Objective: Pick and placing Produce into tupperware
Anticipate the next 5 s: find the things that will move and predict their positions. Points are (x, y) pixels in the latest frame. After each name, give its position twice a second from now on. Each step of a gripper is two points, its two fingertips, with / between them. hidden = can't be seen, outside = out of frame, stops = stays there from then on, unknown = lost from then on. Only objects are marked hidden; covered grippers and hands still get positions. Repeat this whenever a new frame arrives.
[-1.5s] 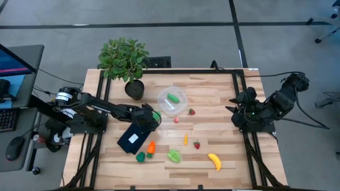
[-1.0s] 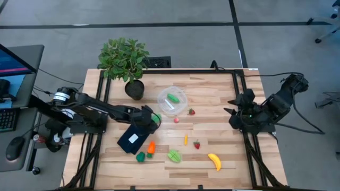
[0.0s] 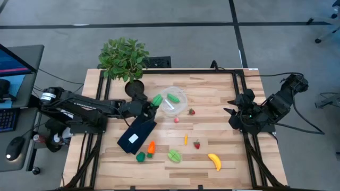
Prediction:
green ridged toy gourd: (157, 101) (162, 100) (167, 99) (169, 98) (169, 95) (169, 95) (169, 95) (171, 96) (172, 99) (172, 100) (174, 107)
robot's left gripper: (155, 103)/(159, 106) (159, 101)/(163, 104) (165, 101)/(169, 103) (169, 97)/(173, 100) (167, 96)/(170, 99) (166, 96)/(170, 100) (167, 94)/(170, 97) (170, 99)/(174, 102) (169, 100)/(174, 103) (168, 101)/(173, 105) (171, 104)/(176, 108)

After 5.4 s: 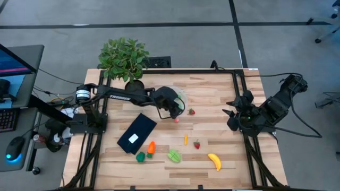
robot's left gripper: (179, 106)/(183, 111) (172, 114)/(174, 121) (145, 115)/(147, 124) (128, 115)/(130, 124) (126, 113)/(129, 121) (118, 100)/(122, 108) (120, 109)/(123, 115) stops
robot's right gripper: (223, 110)/(226, 104) (217, 119)/(220, 113) (213, 121)/(216, 116) (209, 114)/(213, 110) (202, 112)/(206, 108) (202, 113)/(205, 108) (197, 121)/(200, 116) (194, 117)/(196, 113) (193, 114)/(195, 110) stops

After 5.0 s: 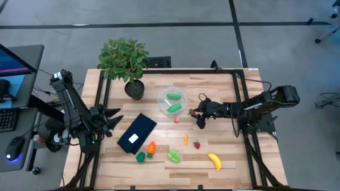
robot's right gripper: (191, 116)/(193, 111) (193, 115)/(196, 111) (193, 115)/(196, 109) (191, 116)/(194, 109) (189, 115)/(192, 110) (189, 115)/(191, 111) (189, 115)/(192, 111) (189, 115)/(192, 111) (189, 115)/(191, 111) (187, 118)/(188, 114) (185, 112)/(185, 109)

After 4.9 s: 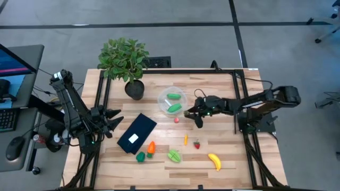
red toy strawberry: (187, 114) (184, 102) (175, 96) (167, 96) (166, 98) (164, 101) stops
robot's left gripper: (121, 111)/(124, 117) (121, 111)/(124, 117) (121, 111)/(124, 117) (121, 111)/(124, 117) (121, 111)/(124, 117) (121, 111)/(124, 117) (122, 113)/(124, 119) (124, 119)/(126, 124) (127, 117)/(131, 123) (129, 115)/(133, 121) (139, 133)/(140, 142)
robot's right gripper: (185, 116)/(186, 112) (183, 102)/(184, 98) (171, 97)/(173, 93) (163, 99)/(165, 96) (163, 100)/(165, 97) (162, 101)/(164, 97) (167, 101)/(168, 95) (187, 108)/(187, 102) (206, 113)/(207, 107) (213, 119)/(215, 114) (214, 121)/(215, 115)

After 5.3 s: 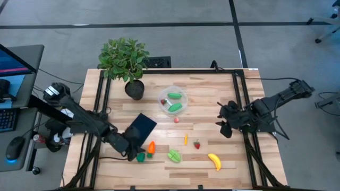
robot's left gripper: (144, 143)/(145, 150) (146, 146)/(151, 151) (149, 148)/(155, 152) (145, 145)/(152, 149) (147, 142)/(154, 146) (149, 144)/(155, 149) (150, 147)/(156, 151) (149, 148)/(155, 153) (150, 148)/(155, 153) (151, 149)/(155, 152) (156, 148)/(160, 152)
robot's right gripper: (216, 123)/(218, 118) (218, 124)/(219, 119) (222, 121)/(224, 115) (225, 118)/(226, 113) stops

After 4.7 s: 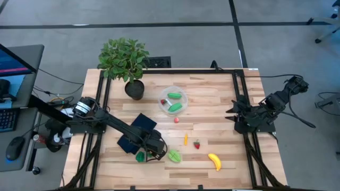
robot's left gripper: (153, 149)/(157, 152) (159, 145)/(163, 149) (168, 136)/(172, 140) (172, 123)/(177, 126) (172, 110)/(177, 113) (174, 102)/(179, 106) (175, 98)/(179, 102) (174, 97)/(178, 101) (172, 96)/(176, 100) (173, 98)/(176, 103) (173, 98)/(177, 104)

